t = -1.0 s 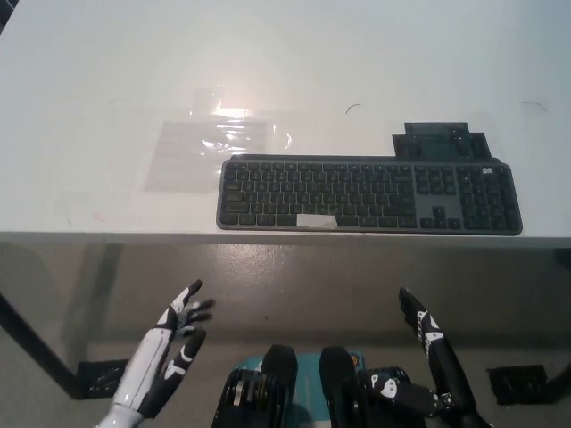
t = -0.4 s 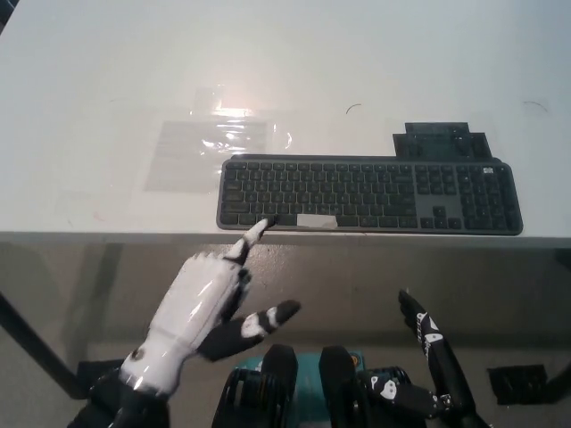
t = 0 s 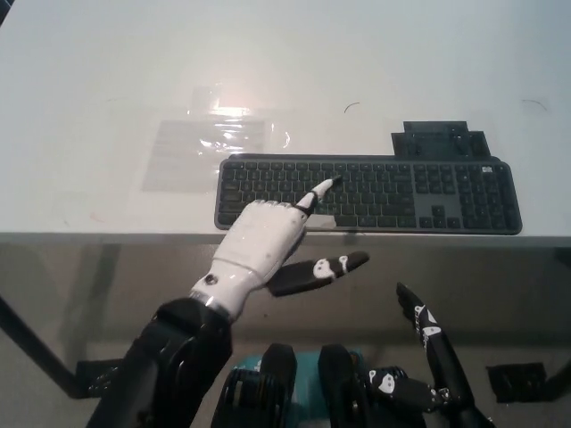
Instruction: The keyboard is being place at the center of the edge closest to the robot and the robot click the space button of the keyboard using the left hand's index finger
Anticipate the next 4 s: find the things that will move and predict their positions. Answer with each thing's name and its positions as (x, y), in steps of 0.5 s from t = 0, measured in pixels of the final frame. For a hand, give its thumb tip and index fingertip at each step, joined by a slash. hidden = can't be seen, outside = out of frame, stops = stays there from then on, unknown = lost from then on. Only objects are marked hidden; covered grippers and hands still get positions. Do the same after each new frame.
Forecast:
left robot hand: (366, 256)/(339, 178) (357, 255)/(325, 196) (354, 275)/(321, 221) (357, 282)/(323, 225) (400, 295)/(373, 206) (327, 355)/(314, 219) (240, 360)/(242, 303) (204, 348)/(204, 313) (203, 346)/(200, 311)

